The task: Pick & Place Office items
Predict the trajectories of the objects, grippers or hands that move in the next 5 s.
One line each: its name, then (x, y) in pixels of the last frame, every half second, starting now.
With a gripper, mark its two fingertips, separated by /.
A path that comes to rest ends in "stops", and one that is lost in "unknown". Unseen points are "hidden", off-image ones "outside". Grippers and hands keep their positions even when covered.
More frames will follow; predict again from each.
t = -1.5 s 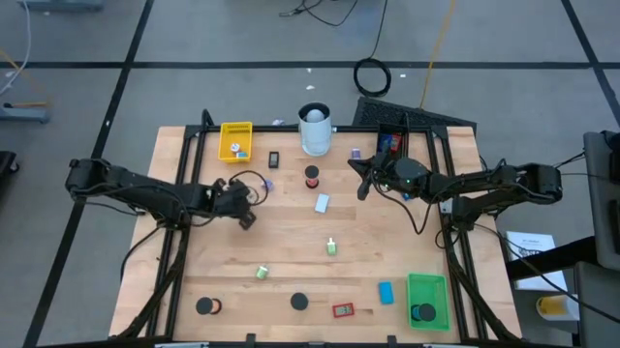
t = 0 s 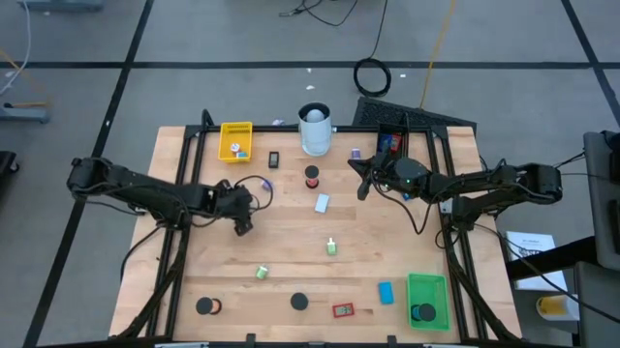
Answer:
robot's left gripper: (244, 199)/(251, 213) (240, 201)/(246, 215) (245, 188)/(248, 195) (225, 131)/(232, 135) (226, 132)/(232, 135) (225, 132)/(232, 134) (222, 130)/(232, 133) (238, 124)/(244, 128) (265, 163)/(265, 163) (267, 176)/(268, 177) (267, 175)/(268, 177)
robot's right gripper: (348, 161)/(348, 161) (348, 161)/(348, 161) (348, 161)/(348, 161) (348, 161)/(348, 161) (348, 161)/(348, 161) (348, 161)/(348, 161) (348, 161)/(348, 161) (348, 161)/(348, 161) (348, 161)/(348, 161) (348, 172)/(348, 172) (338, 185)/(338, 185)

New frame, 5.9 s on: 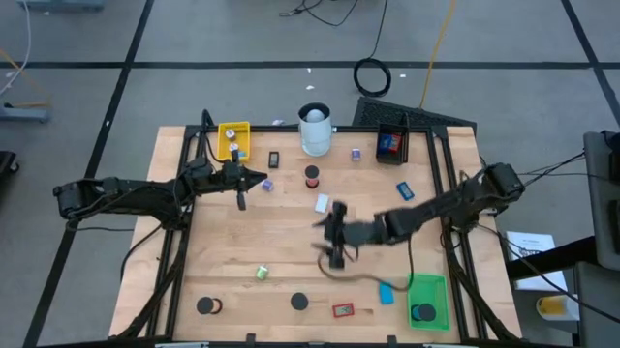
black thread spool: (299, 302) (299, 302) (298, 304) (298, 304) (298, 301) (304, 294) (309, 287) (324, 281) (379, 277) (414, 276) (414, 277)
robot's right gripper: (310, 244)/(312, 227) (304, 297)/(299, 274) (302, 317)/(293, 292) (302, 322)/(292, 297) (298, 318)/(288, 293) (296, 315)/(287, 292) (295, 306)/(290, 292) (322, 283)/(322, 269) (389, 278)/(393, 266) (413, 281)/(419, 271) (410, 281)/(415, 271)

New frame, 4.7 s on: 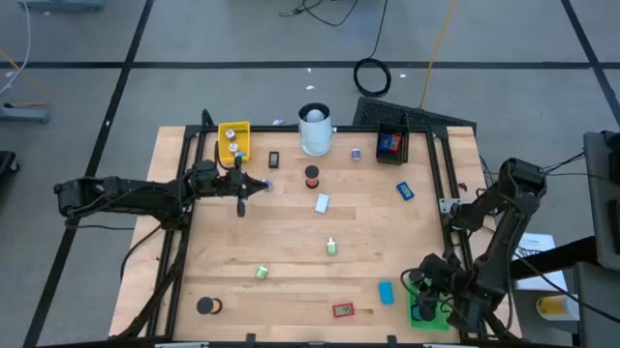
black thread spool: (416, 277) (413, 276) (413, 277) (412, 276) (411, 275) (401, 265) (392, 257) (386, 254) (381, 252) (381, 252) hidden
robot's right gripper: (413, 282)/(419, 272) (409, 282)/(414, 271) (411, 287)/(417, 275) (409, 284)/(416, 272) (410, 279)/(415, 270) (408, 281)/(412, 271) (383, 248)/(388, 238) (378, 251)/(382, 240) (378, 252)/(385, 237) (380, 239)/(388, 225) (378, 253)/(390, 238)

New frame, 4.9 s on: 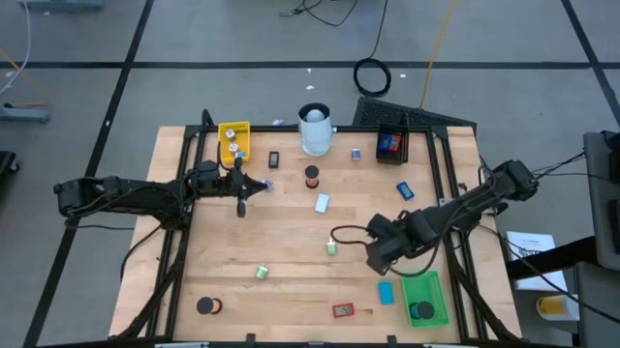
robot's right gripper: (379, 250)/(388, 238) (377, 255)/(391, 237) (379, 254)/(390, 239) (380, 255)/(387, 245) (414, 270)/(422, 259) (434, 296)/(443, 286) (438, 304)/(448, 294) (431, 302)/(439, 292) (431, 303)/(440, 292) (430, 304)/(440, 292) (434, 299)/(446, 287)

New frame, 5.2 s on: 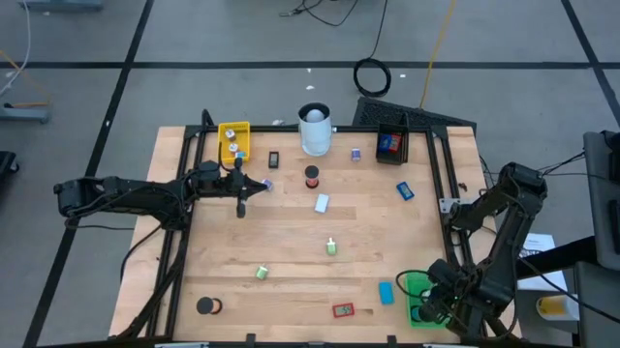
robot's left gripper: (267, 186)/(268, 188) (267, 186)/(268, 188) (267, 186)/(268, 188) (267, 186)/(268, 188) (267, 186)/(268, 188) (267, 186)/(268, 188) (267, 186)/(268, 188) (267, 187)/(267, 189) (267, 189)/(268, 191) (268, 212)/(268, 214) (266, 200)/(269, 208)
robot's right gripper: (435, 298)/(447, 286) (426, 281)/(435, 271) (425, 275)/(425, 275) (426, 287)/(426, 287) (422, 284)/(422, 284) (423, 288)/(423, 288) (420, 295)/(420, 295) (418, 284)/(418, 284) (366, 235)/(366, 235) (338, 194)/(338, 193) (338, 191)/(338, 191)

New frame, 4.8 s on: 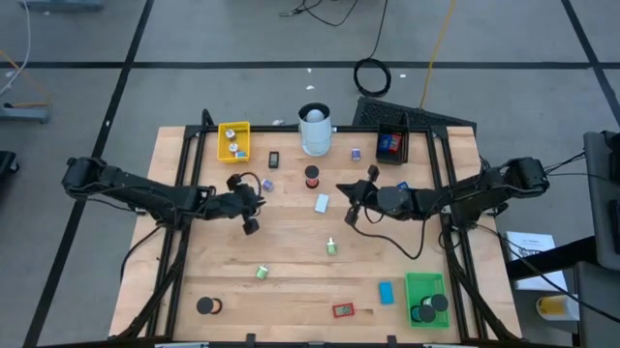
small purple sharpener: (266, 185) hidden hidden hidden hidden hidden hidden hidden hidden (241, 141) (241, 141)
robot's left gripper: (264, 198)/(266, 202) (265, 187)/(273, 201) (261, 176)/(272, 190) (263, 180)/(268, 187) (250, 168)/(257, 176) (232, 149)/(239, 154) (233, 140)/(240, 145) (235, 139)/(244, 145) (234, 138)/(244, 146) (266, 169)/(266, 169) (265, 183)/(265, 183)

